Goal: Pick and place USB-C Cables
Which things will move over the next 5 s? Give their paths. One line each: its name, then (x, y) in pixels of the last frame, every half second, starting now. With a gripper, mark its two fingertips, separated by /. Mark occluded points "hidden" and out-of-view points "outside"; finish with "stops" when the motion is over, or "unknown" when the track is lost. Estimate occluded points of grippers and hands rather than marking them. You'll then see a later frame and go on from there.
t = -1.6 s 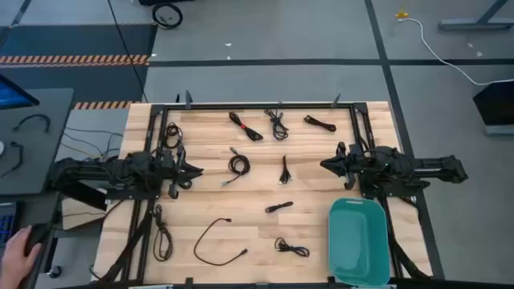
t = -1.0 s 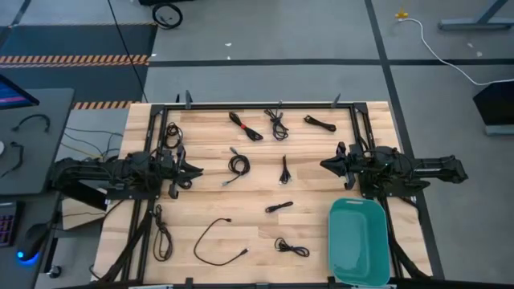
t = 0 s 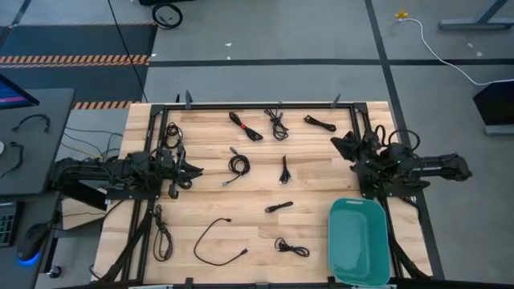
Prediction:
small folded black cable: (285, 170) (285, 170) (285, 170) hidden hidden hidden (311, 228) (341, 233) hidden hidden hidden
robot's right gripper: (330, 139)/(329, 138) (287, 155)/(287, 154) (282, 169)/(285, 165) (282, 176)/(291, 170) (279, 176)/(286, 172) (280, 188)/(281, 186) (321, 246)/(323, 245) (353, 229)/(355, 227) (353, 224)/(353, 221) (354, 220)/(353, 211) (352, 223)/(354, 215)

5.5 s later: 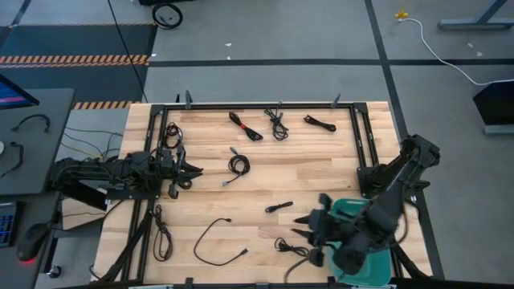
black cable tied in a bow: (292, 247) hidden hidden (290, 244) hidden hidden hidden (349, 226) stops
robot's left gripper: (203, 171)/(202, 173) (203, 170)/(202, 174) (203, 171)/(202, 173) (203, 171)/(202, 173) (203, 171)/(202, 173) (203, 171)/(202, 173) (203, 171)/(202, 173) (198, 176)/(197, 177) (208, 190)/(208, 190) (195, 226)/(196, 233) (186, 246)/(189, 262)
robot's right gripper: (290, 229)/(292, 221) (258, 241)/(259, 229) (288, 252)/(289, 239) (287, 248)/(287, 244) (302, 255)/(302, 253) (356, 241)/(356, 239) (350, 232)/(351, 227) (346, 227)/(349, 219) (286, 237)/(288, 230) (276, 230)/(278, 224) (276, 235)/(278, 228)

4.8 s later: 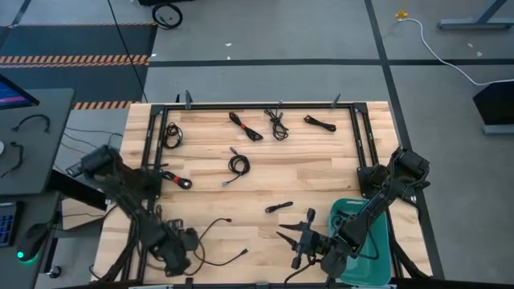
loose black cable: (217, 243) (217, 243) (233, 230) (240, 218) (245, 211) (246, 211) (245, 212) (244, 216) (243, 220) (242, 226) (242, 238)
robot's left gripper: (181, 245)/(181, 260) (195, 241)/(198, 256) (213, 231)/(217, 246) (222, 224)/(225, 232) (222, 230)/(222, 230) (234, 223)/(233, 232) (236, 231)/(236, 232) (232, 243)/(231, 244) (232, 244)/(232, 245) (233, 247)/(233, 248) (234, 251)/(234, 252)
robot's right gripper: (276, 232)/(278, 225) (276, 236)/(278, 229) (276, 237)/(278, 230) (276, 239)/(278, 232) (286, 253)/(287, 246) (283, 250)/(284, 244) (276, 262)/(276, 256) (245, 251)/(244, 240) (241, 247)/(239, 233) (223, 240)/(222, 226) (220, 238)/(220, 237)

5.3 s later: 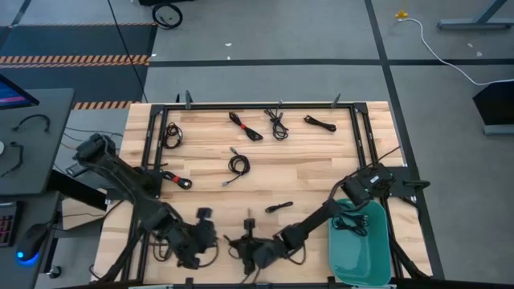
loose black cable: (243, 245) (283, 255) (344, 252) (347, 250) (349, 248) stops
robot's left gripper: (216, 239)/(215, 245) (210, 220)/(211, 227) (215, 224)/(216, 230) (216, 221)/(218, 228) (218, 220)/(219, 227) (218, 221)/(220, 227) (219, 221)/(220, 227) (219, 222)/(220, 229) (210, 228)/(210, 235) (169, 228)/(173, 235) (153, 222)/(167, 229)
robot's right gripper: (229, 244)/(229, 243) (272, 257)/(272, 257) (337, 245)/(337, 244) (339, 249)/(339, 248) (346, 243)/(349, 236) (351, 244)/(353, 240) (331, 254)/(331, 254) (342, 252)/(342, 252) (314, 230)/(314, 229) (286, 236)/(286, 234) (281, 235)/(281, 232)

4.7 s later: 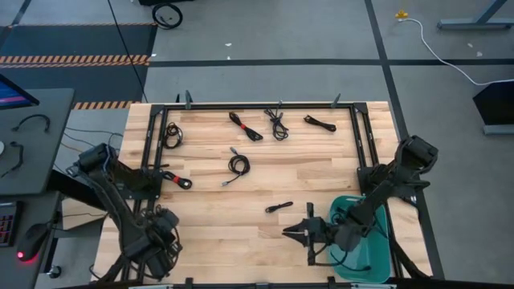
long looped black cable: (162, 235) (162, 234) (177, 225) (215, 220) (246, 226) (247, 223) (270, 223) (301, 230) (334, 240) (352, 243) (352, 242)
robot's left gripper: (160, 226)/(167, 233) (152, 221)/(166, 227) (167, 221)/(169, 223) (226, 222)/(226, 224) (250, 225)/(250, 227) (251, 222)/(251, 225) (248, 217)/(248, 227) (235, 210)/(238, 222) stops
robot's right gripper: (282, 234)/(282, 231) (281, 235)/(281, 232) (282, 236)/(282, 233) (282, 236)/(282, 233) (270, 228)/(269, 221) (250, 232)/(249, 217) (260, 222)/(260, 220) (329, 234)/(329, 231) (348, 252)/(348, 251) (347, 244)/(347, 243) (347, 235)/(347, 233)

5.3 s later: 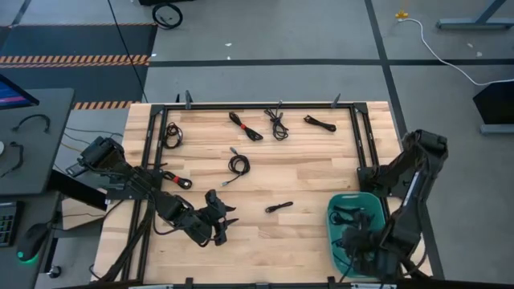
small folded black cable: (349, 211) (341, 219) stops
slim black cable bundle: (279, 207) (279, 207) (279, 207) (279, 207) (279, 207) hidden hidden (293, 232) (324, 254) hidden hidden
robot's left gripper: (236, 209)/(238, 219) (236, 209)/(238, 218) (236, 209)/(238, 218) (228, 211)/(231, 221) (223, 214)/(225, 224) stops
robot's right gripper: (345, 247)/(345, 245) (349, 250)/(350, 243) (324, 230)/(327, 221) (271, 250)/(273, 239) (258, 223)/(258, 215) (272, 211)/(271, 203) (272, 208)/(272, 206) (289, 245)/(288, 241) (331, 238)/(331, 234) (338, 219)/(338, 215) (344, 220)/(344, 209)

